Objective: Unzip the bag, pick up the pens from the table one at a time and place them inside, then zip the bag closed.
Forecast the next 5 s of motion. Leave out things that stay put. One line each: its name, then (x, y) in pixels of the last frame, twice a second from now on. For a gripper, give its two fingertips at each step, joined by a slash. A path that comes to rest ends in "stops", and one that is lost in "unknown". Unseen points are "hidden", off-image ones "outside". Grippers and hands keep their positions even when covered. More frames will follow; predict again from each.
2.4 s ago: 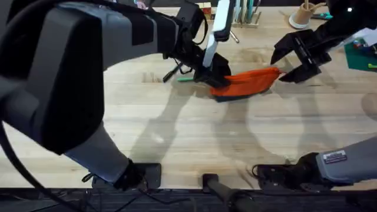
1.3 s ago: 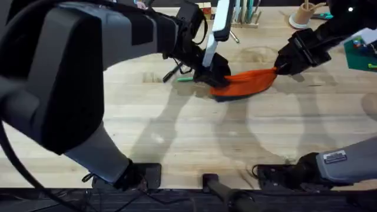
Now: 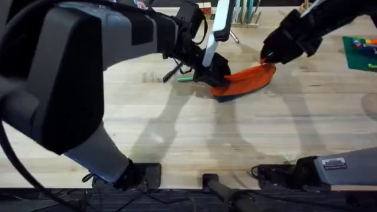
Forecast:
robot's left gripper: (231, 81)/(231, 82) (231, 81)/(231, 81) (230, 81)/(230, 81) (230, 81)/(230, 81) (227, 78)/(227, 78) (227, 78)/(227, 78) (230, 81)/(230, 81) (231, 77)/(230, 86) (231, 71)/(228, 95) (225, 45)/(227, 75) (206, 44)/(219, 76)
robot's right gripper: (264, 57)/(264, 57) (247, 61)/(247, 61) (231, 64)/(231, 64) (222, 66)/(222, 66) (215, 60)/(240, 78) (216, 60)/(241, 78) (232, 59)/(256, 79) (243, 42)/(266, 65) (243, 41)/(265, 65) (249, 31)/(275, 51) (267, 38)/(300, 43)

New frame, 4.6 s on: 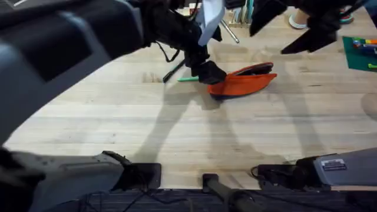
robot's left gripper: (222, 41)/(227, 72) (201, 48)/(215, 81) (192, 52)/(208, 90) stops
robot's right gripper: (254, 33)/(282, 49) (268, 39)/(301, 42) (272, 44)/(304, 38) (302, 46)/(341, 24) (308, 25)/outside (306, 27)/outside (283, 21)/(281, 5) (269, 34)/(269, 33) (258, 50)/(258, 49) (252, 66)/(252, 66) (250, 71)/(250, 71)

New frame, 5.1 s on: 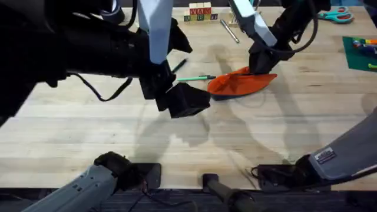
robot's left gripper: (192, 52)/(208, 90) (192, 52)/(208, 90) (192, 52)/(208, 90) (192, 52)/(208, 90) (192, 52)/(208, 90) (192, 52)/(208, 90) (192, 52)/(208, 90) (192, 52)/(208, 90) (190, 50)/(205, 89) (176, 42)/(195, 74) (156, 23)/(180, 43)
robot's right gripper: (250, 71)/(250, 71) (248, 80)/(247, 78) (251, 89)/(242, 67) (251, 88)/(242, 66) (262, 76)/(256, 49) (268, 58)/(275, 28) (267, 43)/(288, 19) (266, 43)/(291, 34) stops

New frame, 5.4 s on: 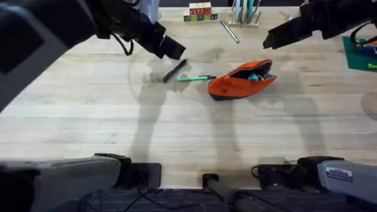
black pen: (175, 71) (175, 71) (175, 71) (175, 71) (175, 71) (175, 71) (175, 71) (175, 71) (176, 68) (178, 63) (185, 54)
robot's left gripper: (156, 32)/(178, 48) (158, 38)/(178, 52) (160, 47)/(179, 60) (162, 55)/(180, 67) (165, 60)/(182, 71) (165, 62)/(182, 73) (162, 64)/(179, 75) (162, 64)/(179, 77) (176, 73)/(177, 74) (177, 73)/(177, 73) (186, 54)/(186, 54)
robot's right gripper: (266, 43)/(291, 34) (266, 44)/(291, 35) (266, 44)/(291, 35) (266, 44)/(291, 35) (266, 44)/(291, 35) (266, 44)/(291, 35) (266, 44)/(291, 35) (266, 44)/(291, 35) (266, 44)/(291, 35) (271, 40)/(298, 30) (297, 46)/(332, 29)

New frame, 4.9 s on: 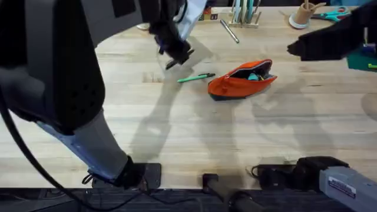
black pen: (180, 59) (210, 41) (238, 43) (251, 58) (250, 69) hidden hidden hidden hidden hidden hidden
robot's left gripper: (181, 60)/(181, 60) (207, 39)/(207, 39) (244, 43)/(244, 43) (258, 53)/(259, 53) (256, 69)/(256, 69) (247, 78)/(247, 78) (239, 68)/(253, 89) (239, 68)/(253, 90) (235, 43)/(248, 67) (213, 39)/(224, 61) (187, 38)/(200, 58)
robot's right gripper: (292, 45)/(325, 29) (315, 47)/(359, 25) stops

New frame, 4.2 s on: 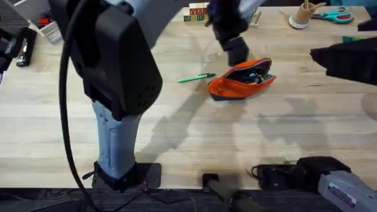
robot's left gripper: (221, 39)/(233, 62) (205, 34)/(217, 55) (183, 52)/(195, 72) (177, 62)/(187, 82) (185, 60)/(193, 81) (188, 69)/(195, 89) (187, 70)/(194, 89) (186, 70)/(193, 90) (186, 74)/(189, 85) (187, 81)/(187, 81) (188, 80)/(188, 80)

